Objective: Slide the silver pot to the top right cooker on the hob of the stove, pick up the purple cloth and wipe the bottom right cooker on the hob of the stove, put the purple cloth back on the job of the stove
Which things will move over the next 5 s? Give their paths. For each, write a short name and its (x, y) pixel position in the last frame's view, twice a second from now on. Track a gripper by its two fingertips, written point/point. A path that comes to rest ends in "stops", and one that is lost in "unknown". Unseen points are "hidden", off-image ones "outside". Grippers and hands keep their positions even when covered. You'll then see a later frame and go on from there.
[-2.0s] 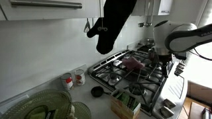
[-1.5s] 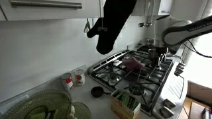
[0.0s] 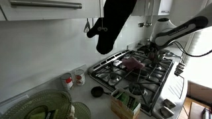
silver pot: (156, 56) (156, 56) (156, 56) (156, 56) (155, 55) (152, 55) (148, 54) (144, 54) (142, 53) (140, 53) (140, 53)
gripper: (154, 52)/(147, 56) (153, 50)/(145, 52) (154, 51)/(146, 53) (151, 54)/(146, 55) (148, 55)/(146, 55) (145, 55)/(145, 55) (142, 54)/(141, 54) (138, 53)/(138, 53) (136, 54)/(136, 54) (135, 53)/(135, 54) (135, 53)/(133, 55)

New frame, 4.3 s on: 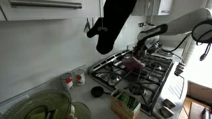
purple cloth: (133, 63) (133, 63) (133, 63) (133, 63) (133, 63) (133, 63) (133, 63) (134, 64) (144, 60) (154, 57) (160, 58)
gripper: (135, 53)/(135, 54) (135, 54)/(134, 55) (135, 49)/(131, 52) (135, 44)/(130, 47) (138, 50)/(131, 51) (139, 59)/(132, 59) (138, 61)/(132, 61) (136, 62)/(135, 62) (144, 59)/(142, 59) (159, 53)/(158, 54) (164, 54)/(163, 54)

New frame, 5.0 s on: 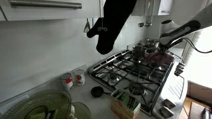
purple cloth: (160, 58) (158, 60) (155, 62) (156, 59) (157, 55) (156, 57) (155, 59) (155, 59) (159, 55) (161, 56) (160, 59)
gripper: (164, 54)/(163, 54) (161, 61)/(160, 61) (156, 59)/(155, 59) (158, 55)/(156, 56) (160, 49)/(159, 50) (156, 57)/(154, 57) (152, 59)/(151, 59) (156, 56)/(155, 56) (161, 50)/(160, 51) (162, 54)/(161, 54) (156, 59)/(155, 59)

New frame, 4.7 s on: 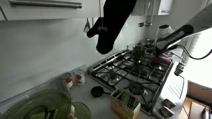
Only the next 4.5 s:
purple cloth: (161, 59) (159, 59) (156, 60) (157, 56) (160, 57) (159, 59) (155, 61) (148, 61) (144, 65) (139, 68)
gripper: (158, 57)/(157, 58) (155, 60)/(154, 60) (156, 57)/(155, 57) (158, 53)/(157, 53) (163, 51)/(161, 51) (156, 58)/(155, 58) (153, 60)/(152, 59) (149, 57)/(148, 57) (142, 57)/(141, 57) (144, 53)/(139, 52)

